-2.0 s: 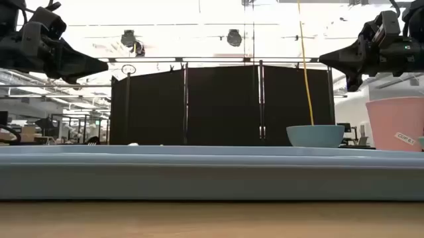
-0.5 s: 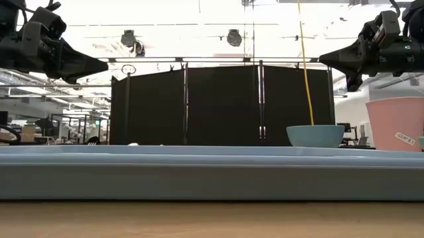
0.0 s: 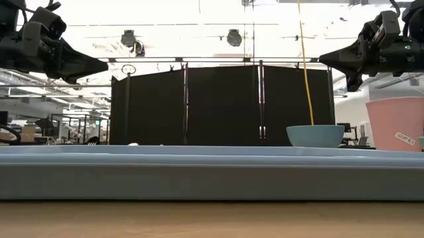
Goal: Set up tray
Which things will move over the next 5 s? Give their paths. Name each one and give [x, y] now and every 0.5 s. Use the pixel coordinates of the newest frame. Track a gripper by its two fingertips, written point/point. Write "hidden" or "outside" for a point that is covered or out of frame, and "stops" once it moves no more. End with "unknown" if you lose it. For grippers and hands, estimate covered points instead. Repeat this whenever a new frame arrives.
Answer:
robot's right gripper: [320, 66]/[320, 66] [320, 66]/[320, 66] [320, 60]/[320, 60] [320, 60]/[320, 60] [321, 44]/[321, 44] [321, 57]/[321, 57] [374, 63]/[375, 63] [406, 85]/[410, 84] [407, 95]/[411, 94] [410, 94]/[414, 94] [385, 83]/[390, 84]

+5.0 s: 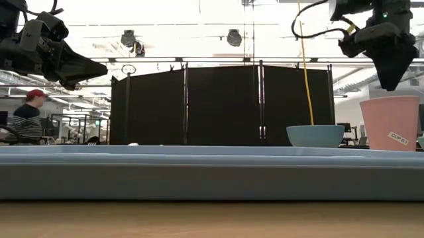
pink cup: [392, 125] [392, 125] [375, 124] [298, 67] [289, 102] [282, 123] [281, 124] [286, 122] [284, 124] [276, 126] [274, 126]
robot's right gripper: [385, 83]/[390, 84] [385, 103]/[390, 103] [369, 110]/[369, 111] [299, 70]/[299, 70] [287, 96]/[287, 96] [279, 113]/[279, 113] [291, 113]/[291, 113] [284, 109]/[284, 109] [283, 112]/[283, 112] [276, 109]/[278, 111] [263, 89]/[265, 91]

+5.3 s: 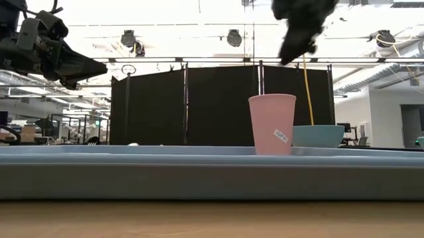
pink cup: [272, 126] [272, 126] [272, 126] [271, 126] [266, 126] [260, 126] [259, 126] [258, 126] [258, 126] [260, 126] [262, 126]
teal plate: [423, 143] [423, 143] [423, 143] [422, 143] [419, 145] [416, 147] [386, 106] [356, 64] [331, 44] [313, 57] [291, 75]
light blue tray: [212, 173] [212, 173] [212, 173] [211, 173] [204, 172] [197, 172] [195, 172] [193, 172] [196, 173] [205, 177] [212, 179]
robot's right gripper: [283, 53]/[284, 59] [422, 78]/[420, 84] outside outside outside outside [416, 95]/[416, 95] [314, 92]/[314, 92] [257, 103]/[257, 103] [273, 132]/[273, 132] [277, 134]/[277, 136]

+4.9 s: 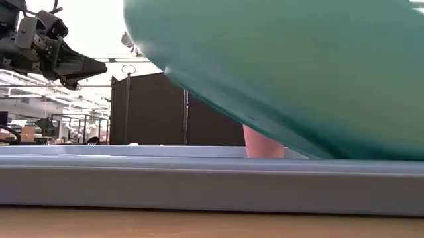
teal plate: [298, 66] [262, 110] [257, 136] [258, 141] stops
blue bowl: hidden hidden hidden hidden hidden hidden hidden hidden hidden [267, 75] [258, 49]
robot's right gripper: [276, 133]/[276, 134] [273, 126]/[272, 132] [272, 107]/[272, 115] [272, 71]/[273, 77] [286, 74]/[289, 75] [299, 89]/[303, 91] [300, 106]/[304, 106] [301, 115]/[305, 115] [303, 125]/[306, 124] [281, 92]/[281, 92] [267, 10]/[267, 10]

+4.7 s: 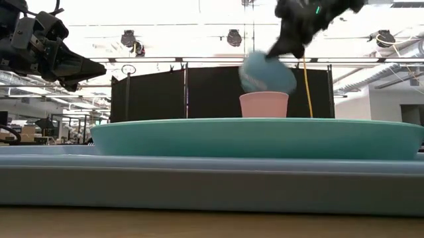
blue bowl: [267, 75] [252, 32] [246, 33] [262, 76] [265, 87] [266, 97] [267, 101] stops
robot's left gripper: [106, 71]/[104, 68] [106, 71]/[104, 68] [107, 68]/[105, 65] [106, 68]/[104, 65] [106, 68]/[104, 65] [106, 68]/[104, 65] [109, 55]/[108, 51] [107, 79]/[109, 75] [124, 85]/[126, 82] [128, 85]/[130, 82] [131, 104]/[133, 101]
robot's right gripper: [266, 51]/[266, 51] outside outside [283, 59]/[283, 59] [289, 61]/[287, 63] [280, 47]/[274, 55] outside [289, 19]/[291, 20] [304, 65]/[304, 66] [308, 71]/[309, 72] [309, 78]/[310, 80]

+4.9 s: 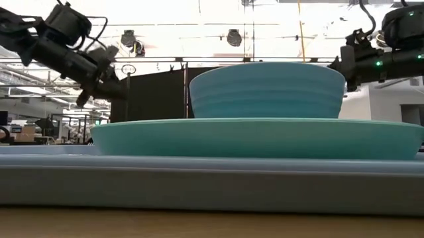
yellow napkin: hidden hidden hidden hidden hidden hidden hidden hidden [172, 119] [162, 106] [147, 81]
robot's left gripper: [130, 98]/[132, 95] [137, 112]/[141, 107] [152, 129]/[162, 119] [153, 146]/[164, 138] [161, 146]/[172, 138] [162, 147]/[174, 139] [166, 148]/[170, 145] [169, 146]/[169, 146] [178, 118]/[178, 118] [168, 64]/[168, 64] [152, 36]/[152, 36]

